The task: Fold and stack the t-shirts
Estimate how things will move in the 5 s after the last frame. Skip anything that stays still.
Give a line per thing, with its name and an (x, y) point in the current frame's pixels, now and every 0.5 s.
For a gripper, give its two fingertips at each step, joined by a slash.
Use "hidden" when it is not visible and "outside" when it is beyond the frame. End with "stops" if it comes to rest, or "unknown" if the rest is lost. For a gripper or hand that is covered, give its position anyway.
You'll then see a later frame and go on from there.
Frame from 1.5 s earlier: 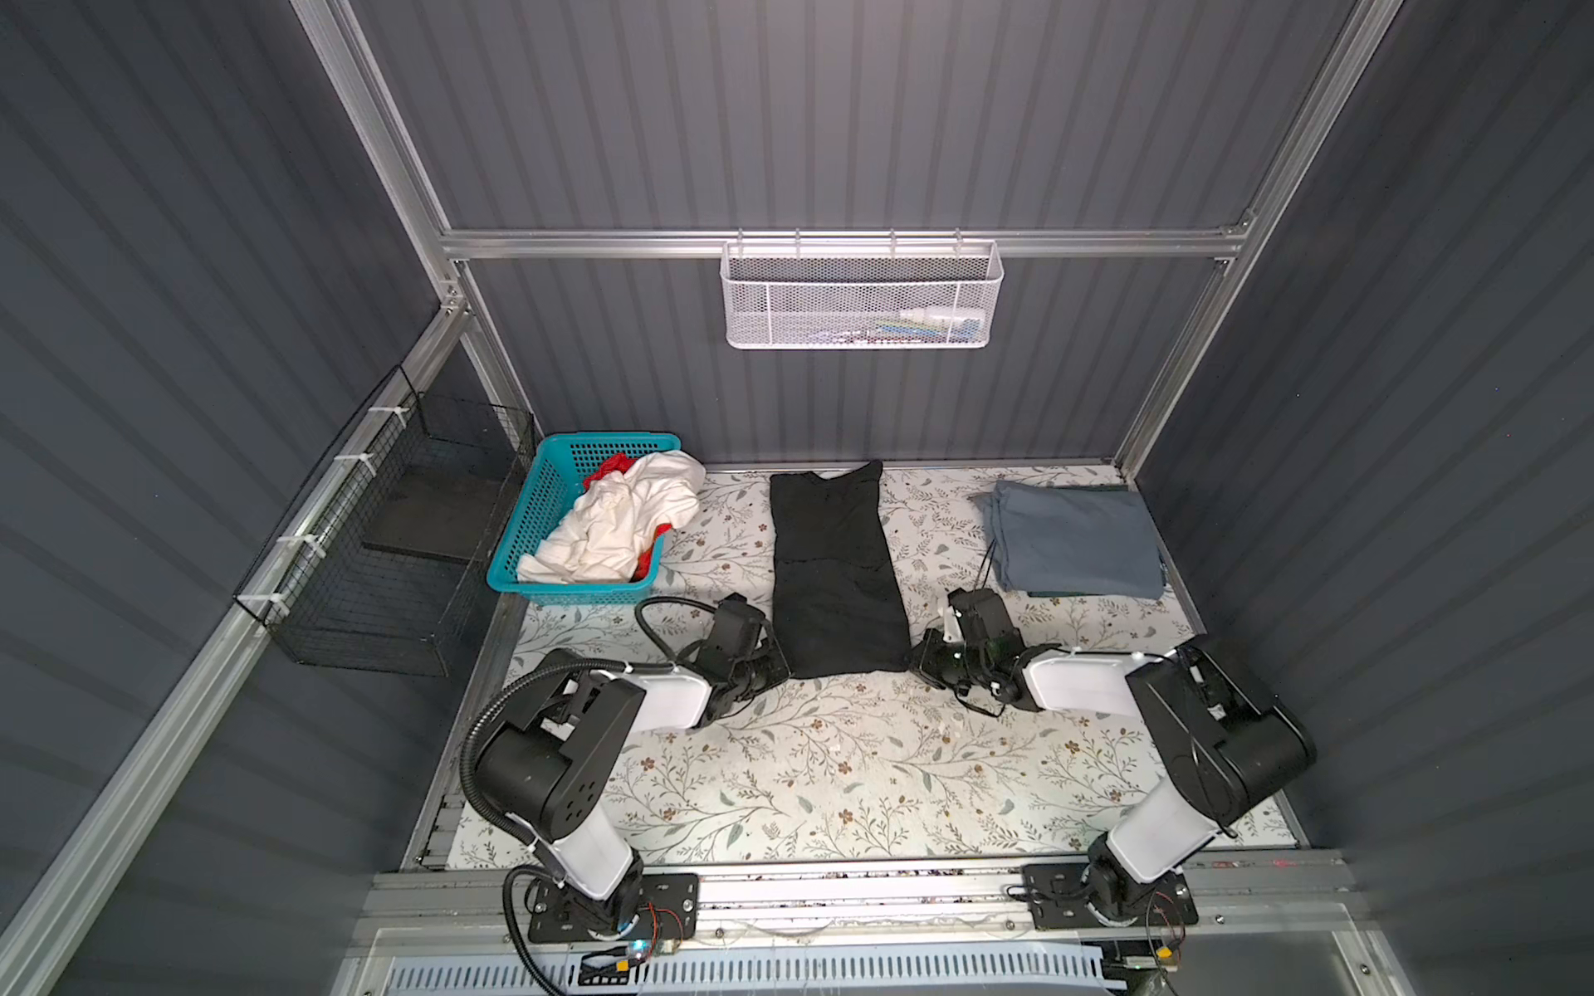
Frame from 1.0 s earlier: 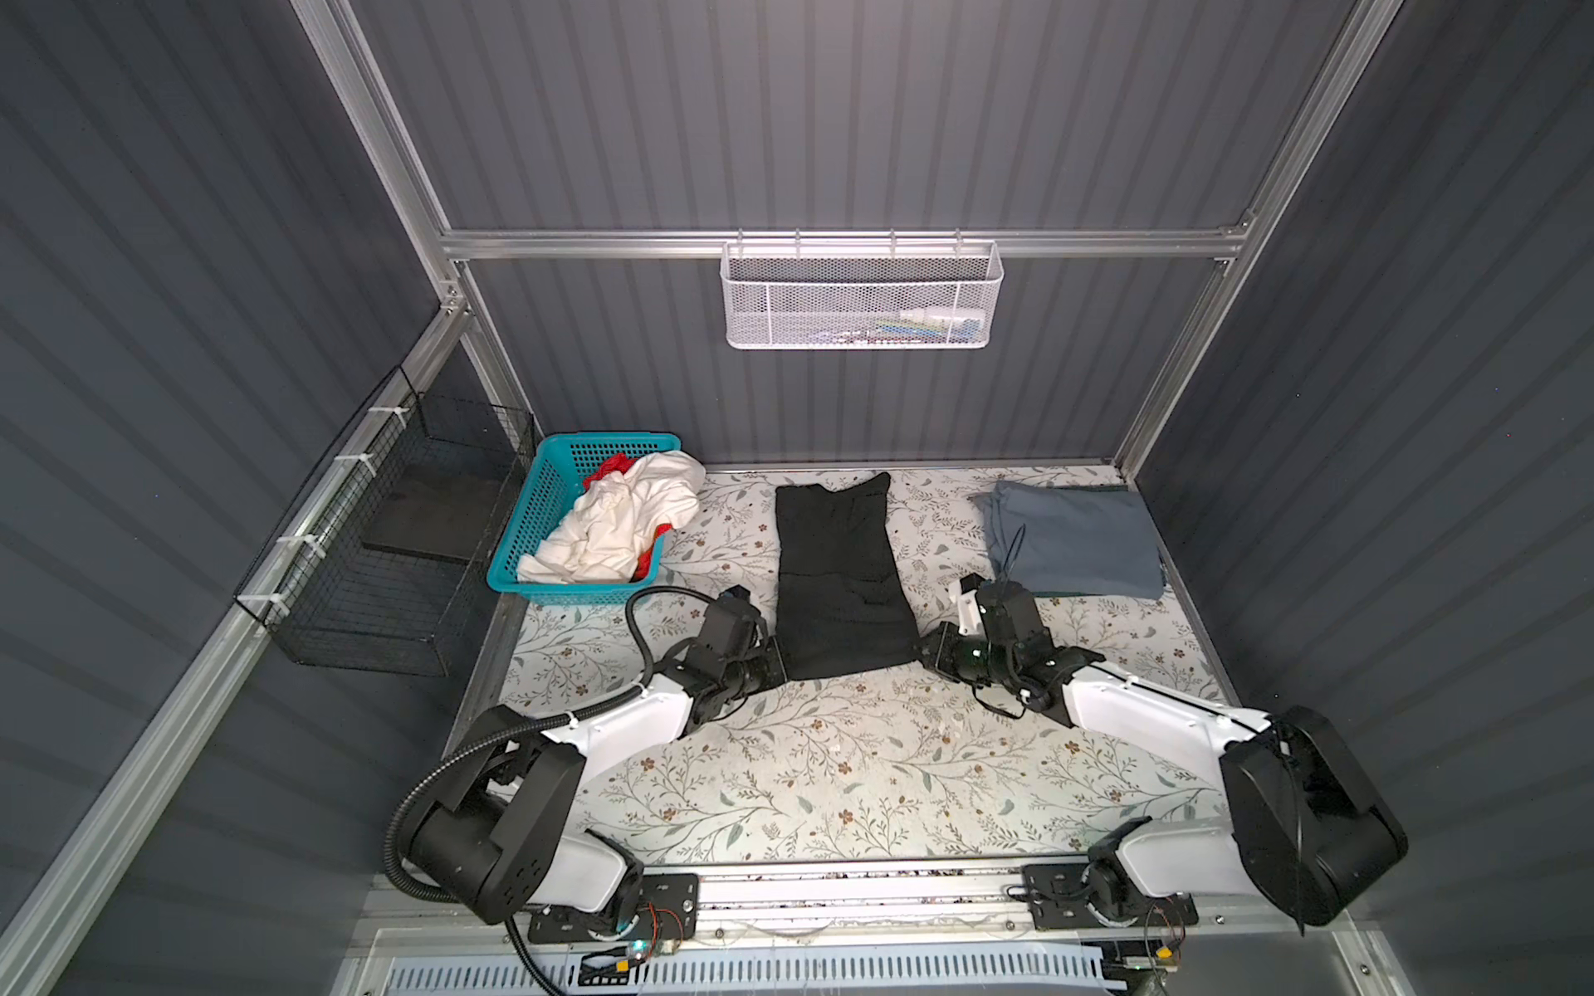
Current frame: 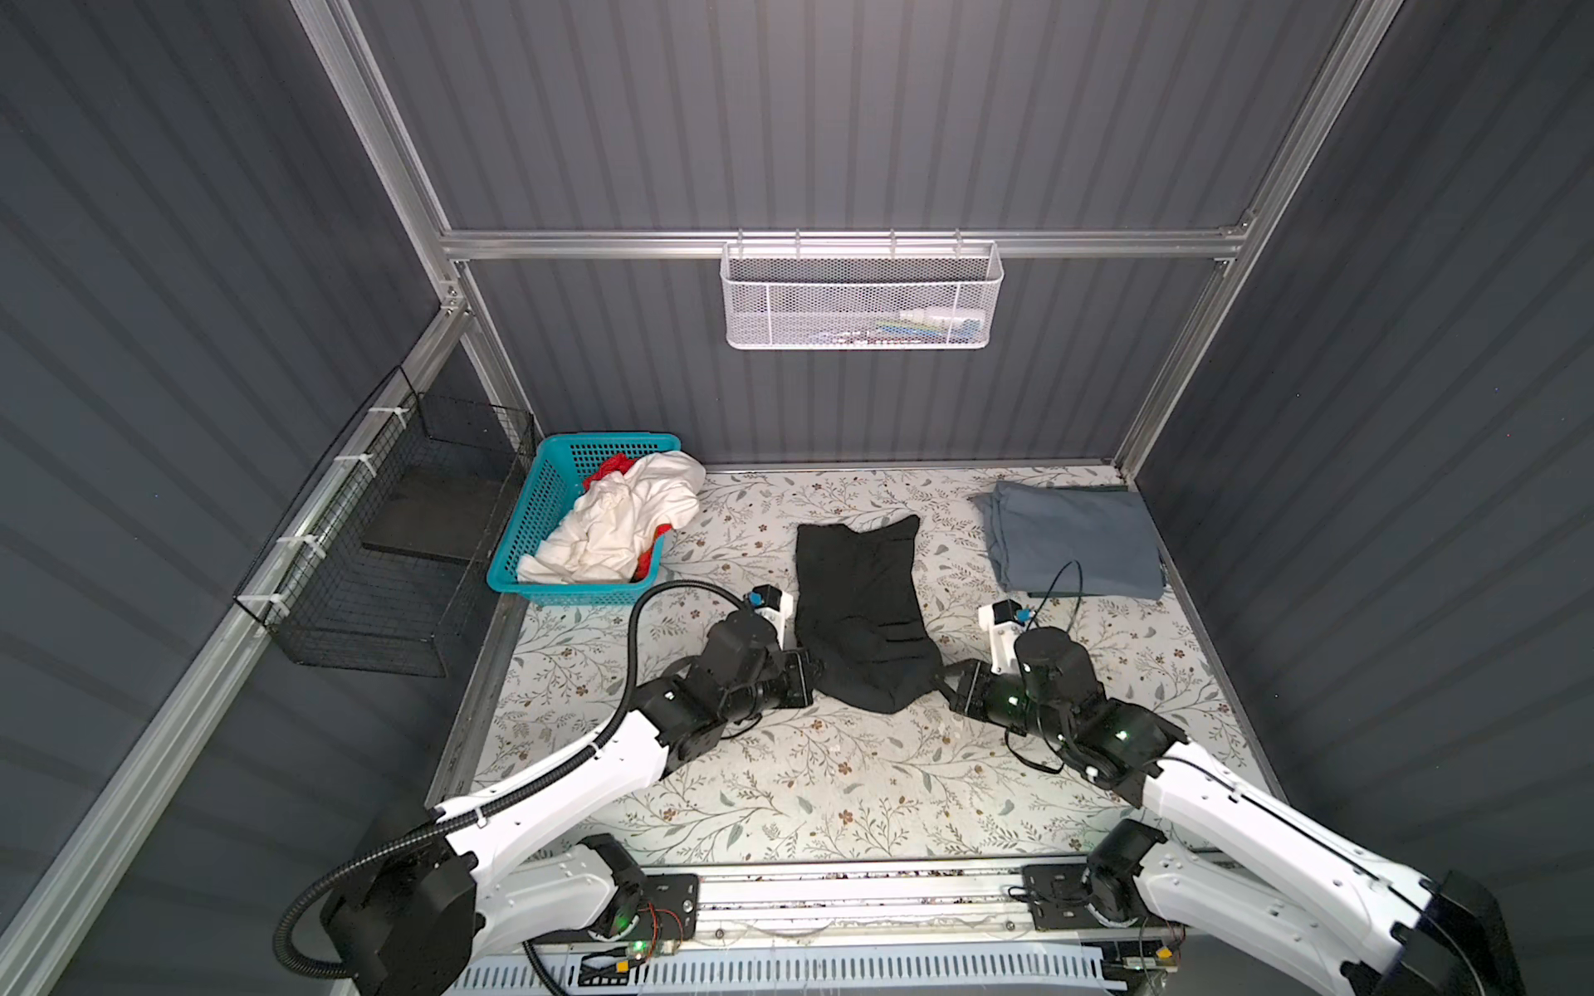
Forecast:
robot's left gripper: (823, 667)/(824, 667) (822, 672)/(823, 672) (822, 660)/(823, 660) (820, 635)/(822, 635) (808, 603)/(809, 603) (808, 577)/(809, 577) (810, 568)/(811, 568) (809, 558)/(810, 558) (819, 545)/(820, 545) (792, 535)/(842, 529) (775, 550)/(827, 547)
robot's right gripper: (931, 675)/(932, 676) (951, 697)/(953, 698) (959, 683)/(961, 683) (951, 649)/(954, 649) (939, 624)/(941, 625) (926, 598)/(928, 599) (918, 585)/(920, 586) (916, 576)/(918, 577) (919, 576)/(921, 578) (908, 559)/(942, 580) (920, 570)/(957, 590)

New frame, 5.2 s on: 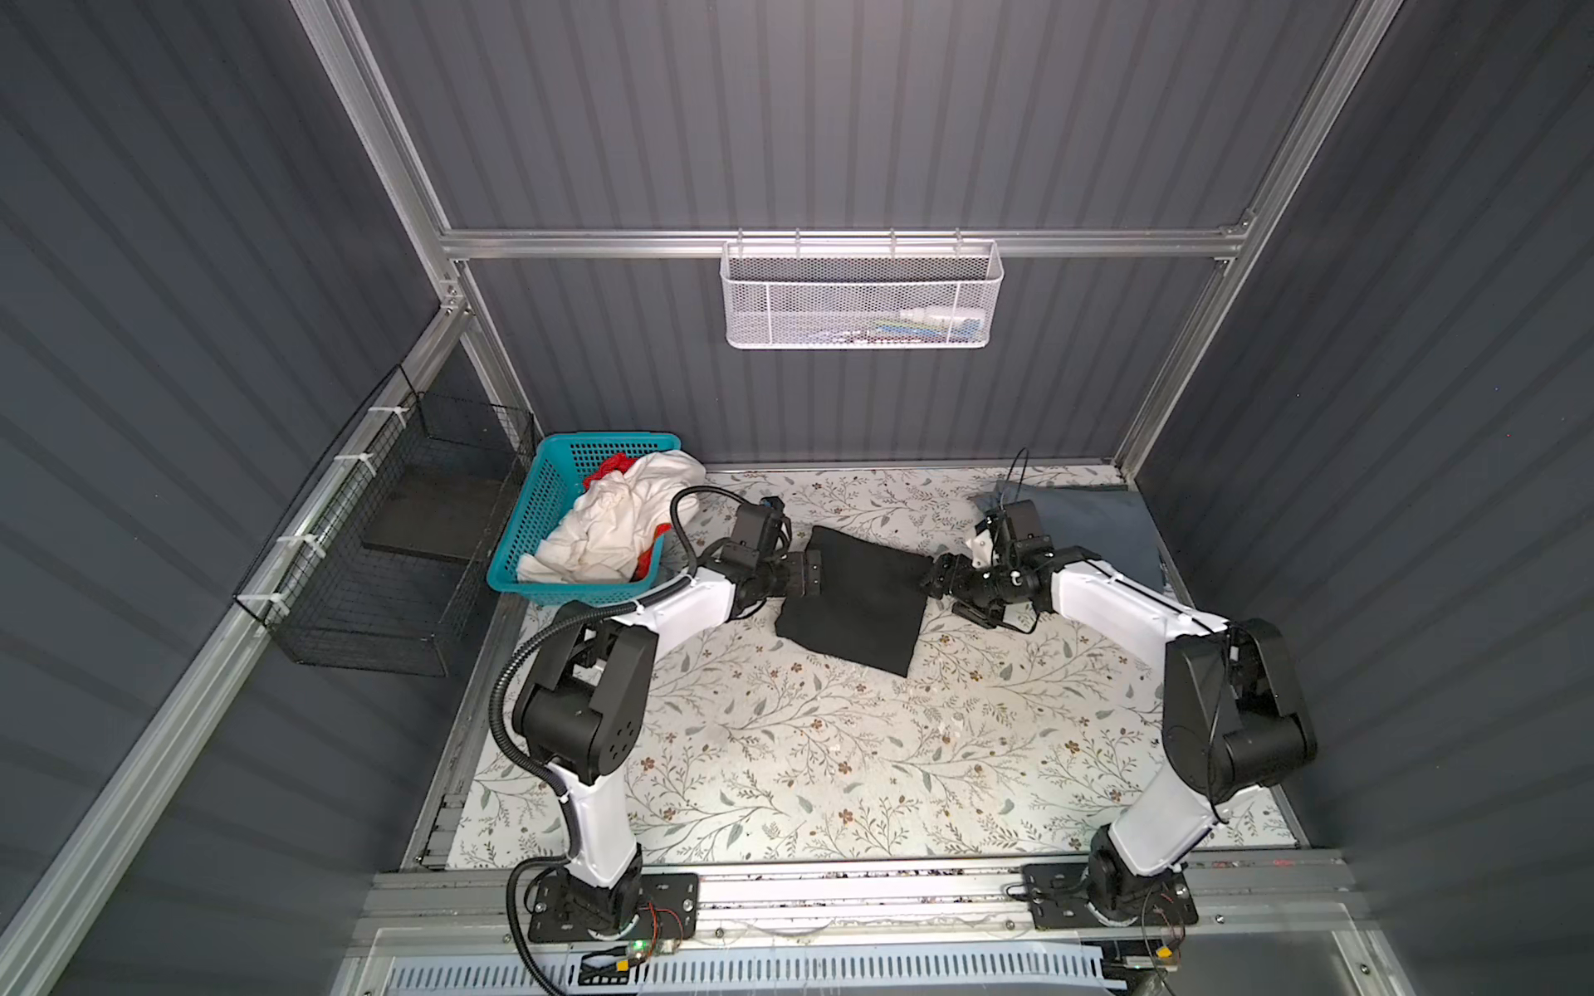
black t-shirt: (857, 600) (855, 600) (854, 600) (850, 599) (847, 598) (872, 585) (897, 573) (934, 544) (981, 524) (1025, 515) (1051, 517)
robot's left gripper: (774, 572)/(822, 570) (765, 598)/(811, 598) (768, 600)/(813, 600) (783, 605)/(809, 605) (781, 609)/(808, 608) (752, 613)/(804, 612) (730, 608)/(785, 606) (727, 611)/(783, 608) (731, 615)/(786, 611) stops
robot's right gripper: (916, 588)/(950, 608) (907, 602)/(940, 623) (900, 615)/(933, 636) (888, 605)/(909, 619) (892, 605)/(895, 607) (900, 595)/(904, 597) (931, 552)/(935, 553) (958, 514)/(962, 513) (999, 490)/(1004, 489) (1053, 475)/(1058, 475) (1091, 493)/(1096, 493)

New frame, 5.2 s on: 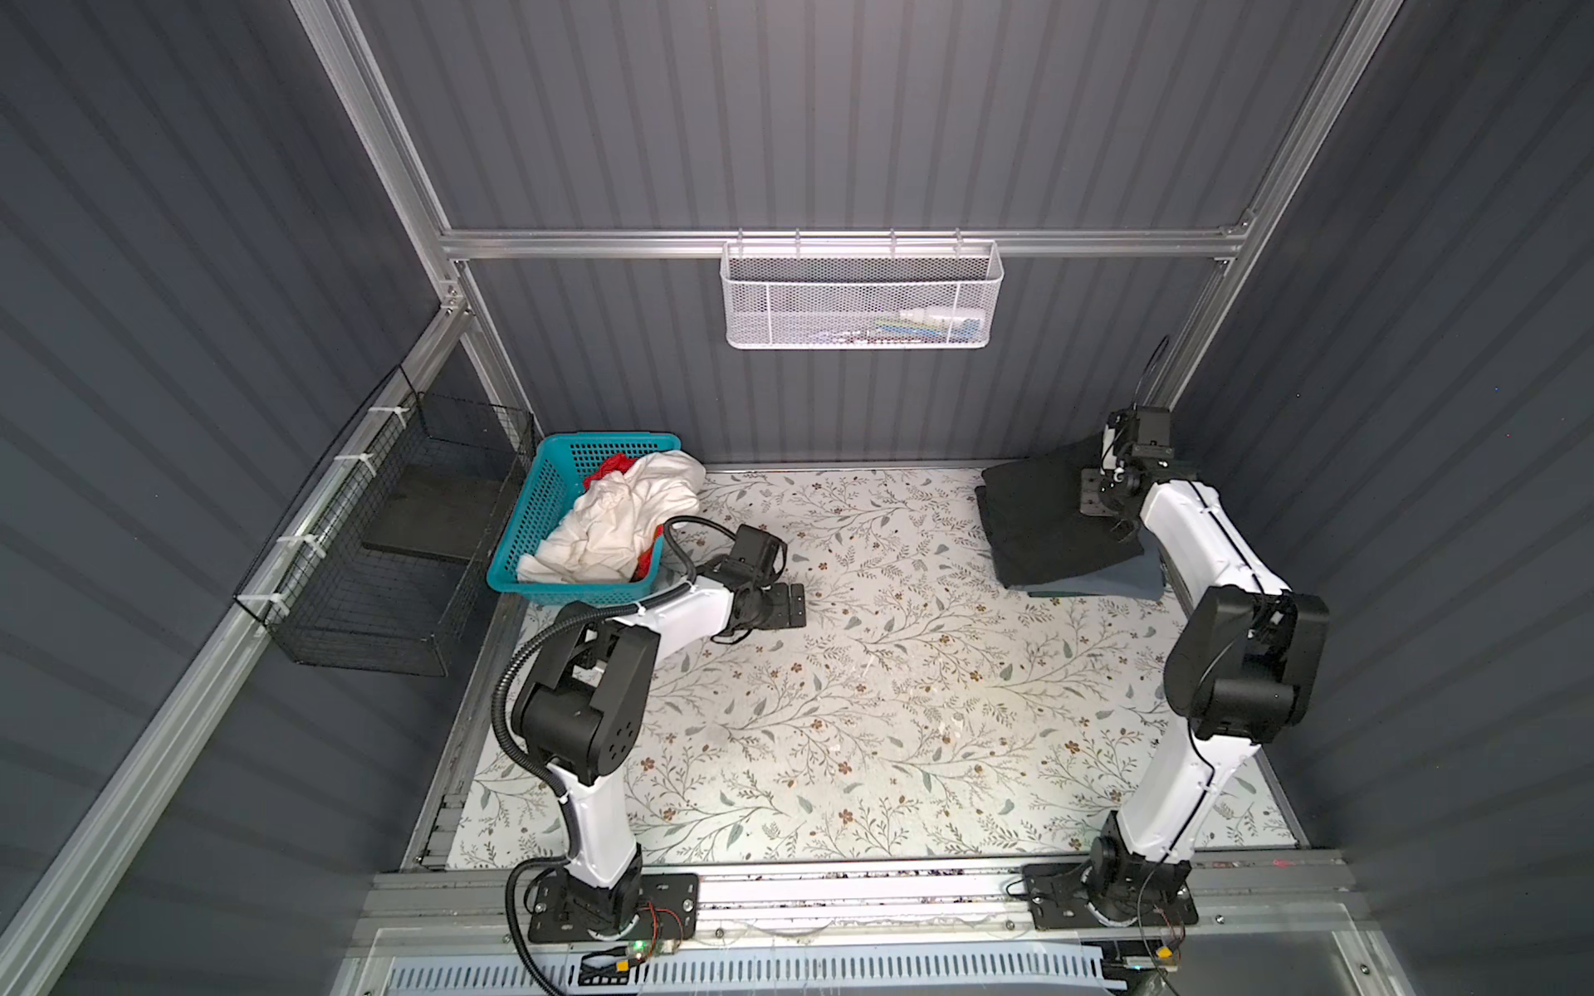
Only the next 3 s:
robot's left gripper: (745, 615)/(798, 610) (745, 613)/(799, 608) (729, 586)/(785, 582) (667, 591)/(730, 589) (614, 635)/(676, 629) (609, 616)/(668, 609) (604, 608)/(662, 598)
robot's right gripper: (1101, 494)/(1107, 494) (1107, 495)/(1164, 505) (1105, 500)/(1169, 520) (1057, 555)/(1116, 577) (1080, 574)/(1142, 600) (1060, 584)/(1121, 602) (1048, 582)/(1109, 594)

